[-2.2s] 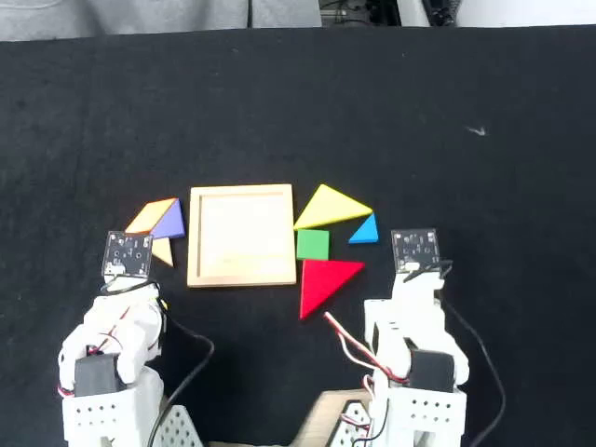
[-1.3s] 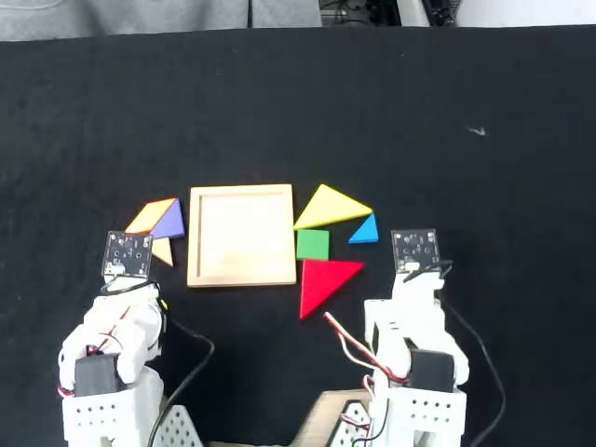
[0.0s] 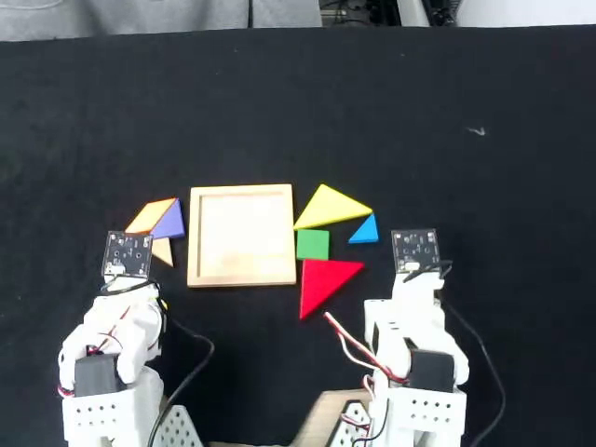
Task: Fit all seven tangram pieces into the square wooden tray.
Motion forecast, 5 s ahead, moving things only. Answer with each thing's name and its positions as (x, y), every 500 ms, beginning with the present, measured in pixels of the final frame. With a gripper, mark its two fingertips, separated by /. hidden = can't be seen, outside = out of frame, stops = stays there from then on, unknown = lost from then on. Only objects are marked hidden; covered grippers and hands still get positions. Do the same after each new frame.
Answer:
large yellow triangle: (330, 208) (330, 208) (339, 216) stops
left gripper: (136, 285)/(145, 286) (136, 285)/(145, 286) (136, 285)/(145, 286) (136, 285)/(145, 286) (136, 285)/(145, 286) (143, 284)/(153, 286) (147, 284)/(156, 286) (138, 258)/(150, 258) (129, 232)/(143, 231) (116, 214)/(144, 211) (103, 198)/(146, 193)
right gripper: (402, 286)/(412, 286) (402, 286)/(412, 286) (402, 286)/(412, 286) (402, 286)/(412, 286) (402, 286)/(412, 286) (399, 285)/(409, 285) (392, 285)/(401, 284) (390, 271)/(399, 266) (388, 257)/(397, 248) (369, 244)/(379, 224) (346, 232)/(357, 198)

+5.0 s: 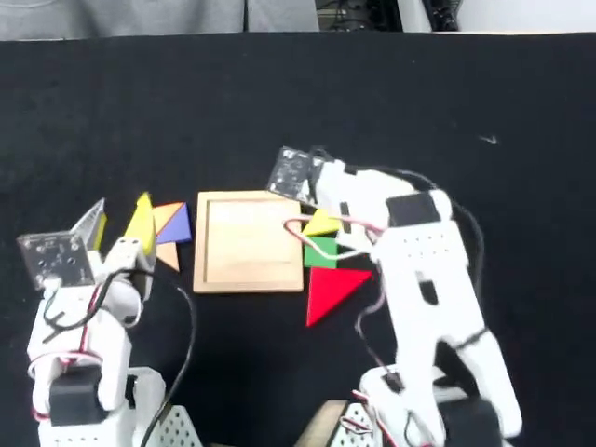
large yellow triangle: (338, 215) (338, 215) (338, 215) (338, 215) (338, 215) (338, 215) (338, 215) (338, 215) (332, 210) stops
left gripper: (103, 198)/(146, 193) (140, 203)/(178, 201) (141, 206)/(177, 203) (135, 203)/(169, 197) stops
right gripper: (346, 232)/(357, 198) (341, 231)/(345, 195) (341, 230)/(342, 194) (343, 231)/(343, 194) (346, 232)/(345, 196) (344, 232)/(337, 194) (346, 229)/(332, 191) (345, 227)/(330, 193) (342, 223)/(326, 190) (339, 219)/(322, 188) (334, 220)/(316, 187)

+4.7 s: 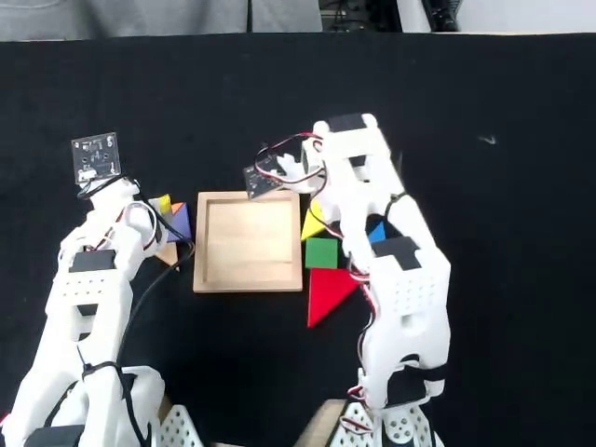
large yellow triangle: (328, 210) (328, 206) (330, 201) (331, 197) (331, 197) (331, 197) (331, 197) (333, 200) (316, 214) (288, 235) (255, 252)
left gripper: (132, 202)/(167, 197) (132, 202)/(167, 197) (132, 202)/(167, 197) (132, 202)/(167, 197) (132, 202)/(167, 197) (132, 202)/(167, 197) (132, 202)/(167, 197) (132, 202)/(167, 197) (128, 206)/(162, 200) (120, 213)/(154, 205) (102, 232)/(134, 219)
right gripper: (335, 222)/(318, 188) (334, 218)/(315, 186) (339, 213)/(322, 179) (348, 208)/(333, 173) (347, 209)/(331, 173) (342, 210)/(325, 175) (340, 210)/(322, 176) (339, 212)/(323, 178) (318, 225)/(305, 191) (286, 247)/(275, 211) (250, 265)/(247, 227)

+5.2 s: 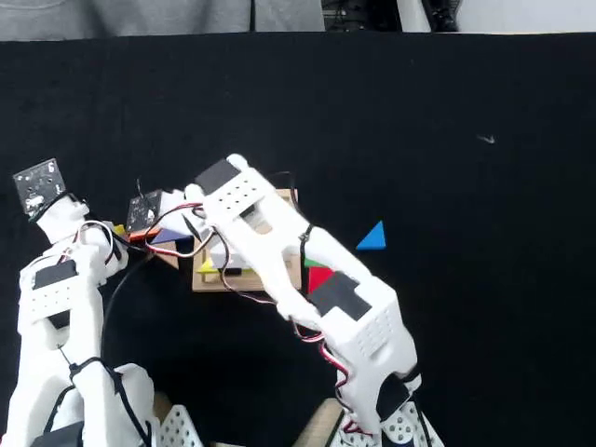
large yellow triangle: (241, 258) (239, 260) (246, 262) (246, 261) (245, 264) (246, 271) (246, 271) hidden hidden (246, 271) (246, 271)
left gripper: (92, 242)/(122, 227) (92, 240)/(122, 225) (92, 240)/(122, 225) (92, 240)/(122, 225) (92, 240)/(122, 225) (92, 240)/(122, 225) (116, 234)/(149, 228) (246, 255)/(278, 267) (306, 279)/(339, 299) (311, 278)/(345, 301) (312, 278)/(347, 303)
right gripper: (235, 272)/(236, 233) (235, 274)/(236, 235) (237, 277)/(238, 235) (240, 233)/(248, 220) (240, 237)/(249, 231) (244, 237)/(252, 230) (328, 220)/(338, 210) (381, 249)/(393, 245) (402, 258)/(415, 255) stops

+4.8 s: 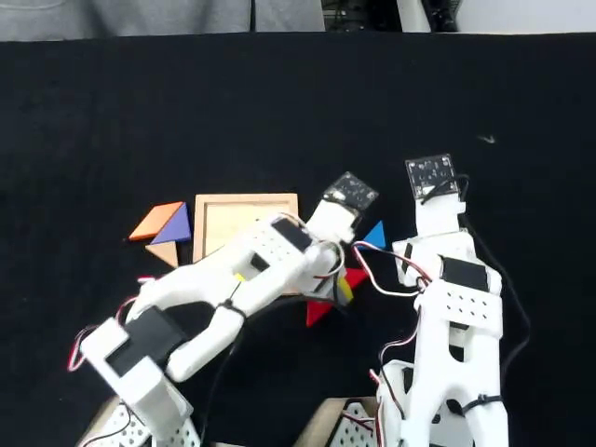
large red triangle: (331, 289) (331, 289) (340, 298) (340, 297) (342, 290) (342, 287) (341, 286) (339, 285) (337, 285) (335, 286) (325, 291)
left gripper: (310, 277)/(345, 302) (315, 279)/(351, 305) (317, 287)/(349, 315) (317, 287)/(348, 316) (321, 286)/(346, 310) (322, 270)/(349, 292) (324, 267)/(353, 291) (323, 269)/(350, 297) (317, 264)/(338, 290) (317, 263)/(342, 290) (317, 269)/(348, 302)
right gripper: (404, 259)/(417, 256) (403, 262)/(416, 259) (403, 262)/(416, 259) (404, 262)/(417, 259) (410, 262)/(423, 260) (418, 263)/(431, 262) stops

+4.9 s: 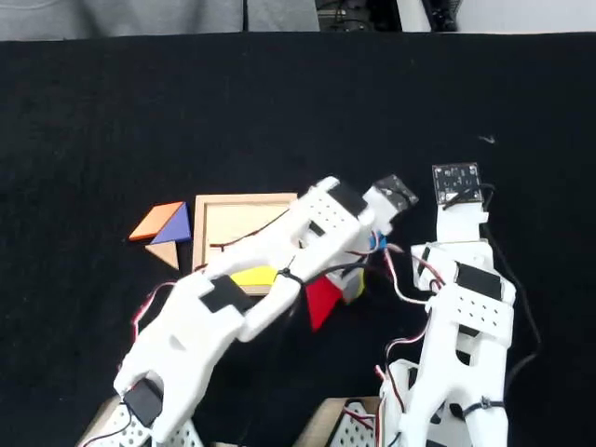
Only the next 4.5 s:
large red triangle: (326, 290) (321, 296) (318, 300) (318, 300) (318, 300) (319, 302) (343, 291) (353, 283) (350, 281) (347, 279)
left gripper: (317, 268)/(349, 301) (317, 273)/(345, 305) (314, 265)/(339, 293) (253, 220)/(281, 235) (153, 202)/(187, 204) (127, 250)/(157, 241) stops
right gripper: (422, 264)/(435, 263) (423, 264)/(436, 263) (434, 262)/(447, 262) (414, 264)/(427, 262) (335, 287)/(347, 279) (292, 322)/(303, 312) (332, 300)/(341, 291) (350, 286)/(360, 277) (340, 279)/(350, 271) (329, 273)/(340, 265)

